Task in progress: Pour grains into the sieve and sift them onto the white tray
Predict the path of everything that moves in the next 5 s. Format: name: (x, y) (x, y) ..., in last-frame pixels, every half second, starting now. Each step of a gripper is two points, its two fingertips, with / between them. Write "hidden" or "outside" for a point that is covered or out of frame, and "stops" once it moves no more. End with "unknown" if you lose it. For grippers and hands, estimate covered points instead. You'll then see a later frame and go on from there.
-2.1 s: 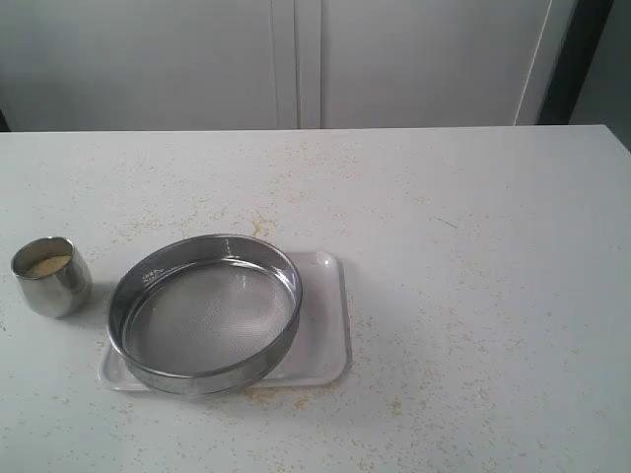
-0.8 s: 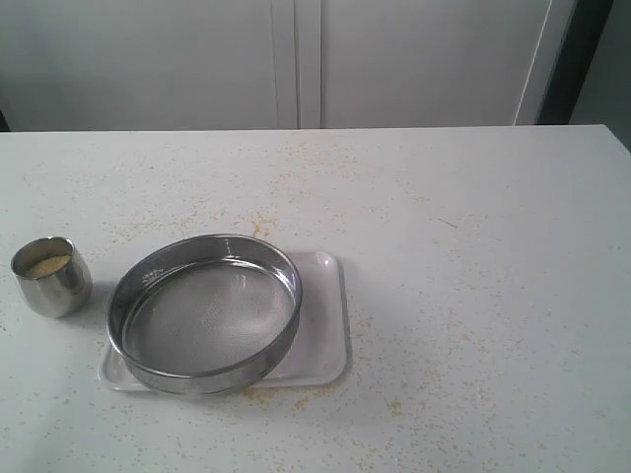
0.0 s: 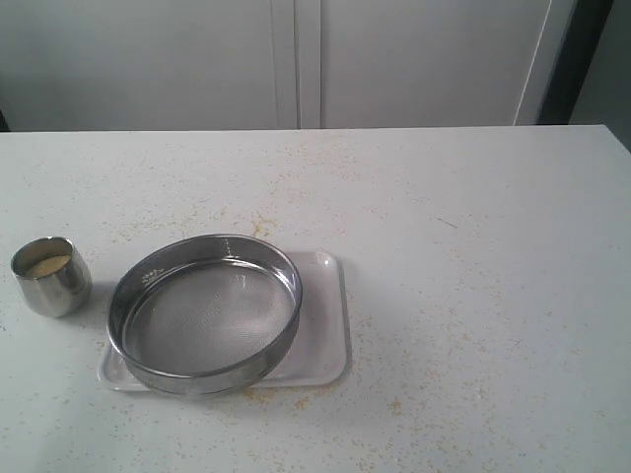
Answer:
robot's left gripper: outside outside outside outside outside/(69, 282) outside/(64, 274) outside/(75, 285) outside/(72, 285) outside/(69, 281) (10, 277)/(90, 276) (24, 275)/(100, 273)

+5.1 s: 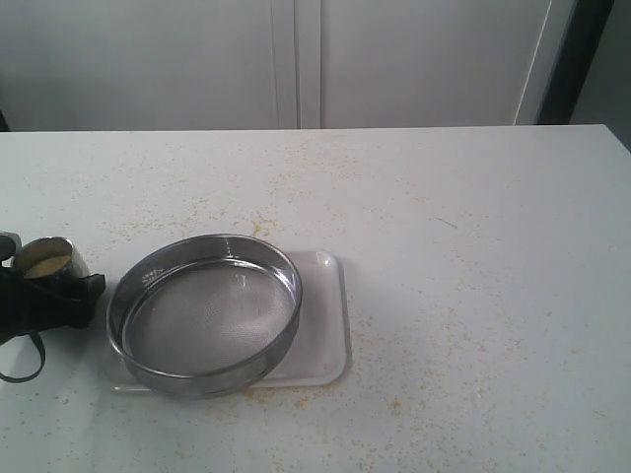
small steel cup: (51, 277) (49, 273) (49, 273) (50, 270) (40, 214) (0, 190) (0, 201) (11, 192) (55, 197) (95, 198) (124, 213)
robot's left gripper: (25, 274)/(101, 271) (35, 275)/(95, 272) (36, 275)/(97, 272) (37, 269)/(97, 268) (30, 213)/(92, 213) outside/(47, 192) outside/(32, 203) outside/(61, 204) (36, 203)/(110, 216) (74, 197)/(143, 224) (95, 207)/(155, 249)

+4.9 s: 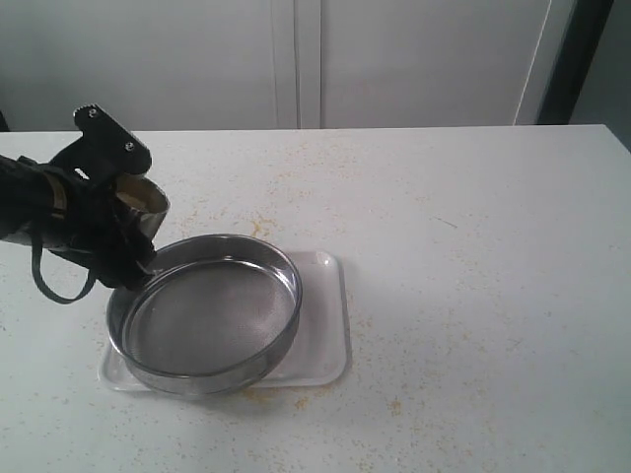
small steel cup: (125, 213) (118, 213) (121, 209) (137, 213) (151, 221) (142, 227) (125, 236) (134, 236) (142, 225) (142, 220) (144, 212)
robot's left gripper: (98, 209)/(158, 249) (90, 202)/(147, 248) (85, 180)/(134, 240) (115, 183)/(143, 254) (117, 185)/(140, 257) (89, 179)/(110, 254) (80, 212)/(102, 287) (104, 199)/(118, 275) (114, 177)/(116, 255) (123, 177)/(117, 254) (132, 172)/(114, 247)

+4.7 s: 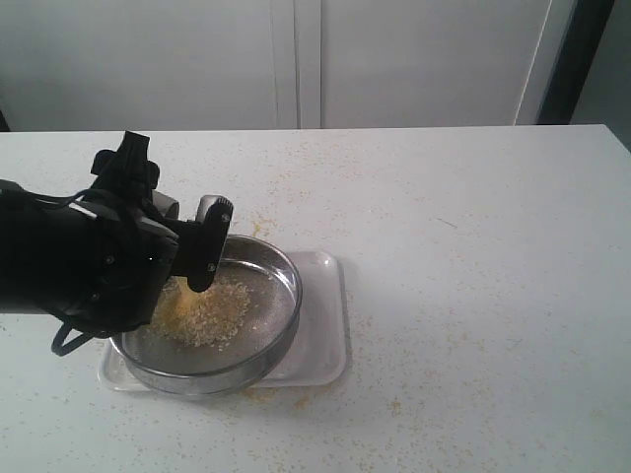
small steel cup: (143, 220) (145, 207) (161, 191) (159, 187) (166, 200) (176, 217) (183, 219) (184, 213) (201, 200) (209, 199) (194, 180)
robot's left gripper: (124, 177)/(117, 254) (141, 163)/(113, 236) (166, 145)/(129, 212) (179, 147)/(134, 208) (192, 144)/(149, 208) (203, 180)/(154, 237) (207, 179)/(156, 236) (194, 171)/(161, 237) (186, 156)/(187, 231) (209, 175)/(248, 242) (176, 165)/(234, 212)

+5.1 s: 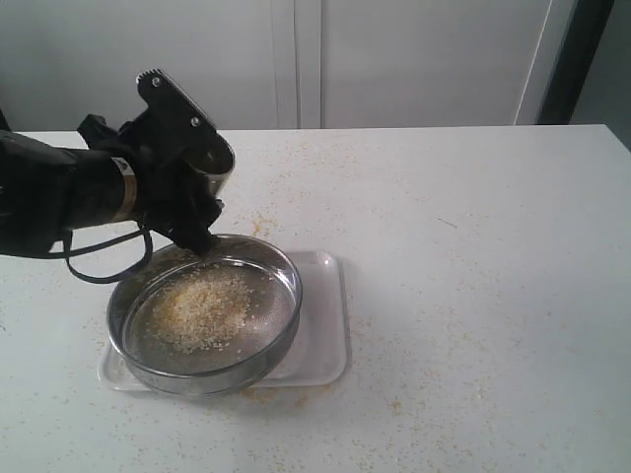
small steel cup: (190, 175) (149, 158) (114, 148) (100, 168) (86, 189) (85, 206) (99, 211) (109, 207) (117, 209) (120, 215) (121, 213)
robot's left gripper: (171, 163)/(229, 207) (133, 156)/(194, 187) (99, 152)/(162, 172) (61, 174)/(125, 183) (54, 207)/(116, 200) (73, 211)/(130, 201) (86, 220)/(141, 213) (102, 219)/(154, 209) (110, 217)/(161, 210) (112, 225)/(162, 218) (109, 221)/(166, 213)

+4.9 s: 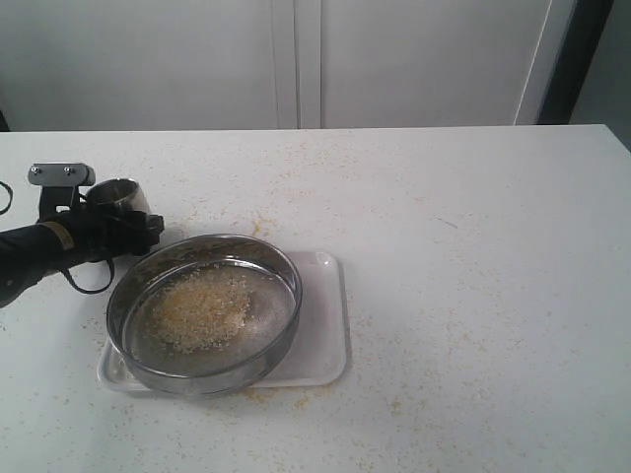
robot's left gripper: (112, 221)/(164, 215) (104, 219)/(167, 211) (98, 192)/(163, 183) (78, 153)/(148, 145) (59, 150)/(111, 144) (26, 199)/(30, 198) (16, 230)/(20, 230) (31, 269)/(35, 268) outside outside outside

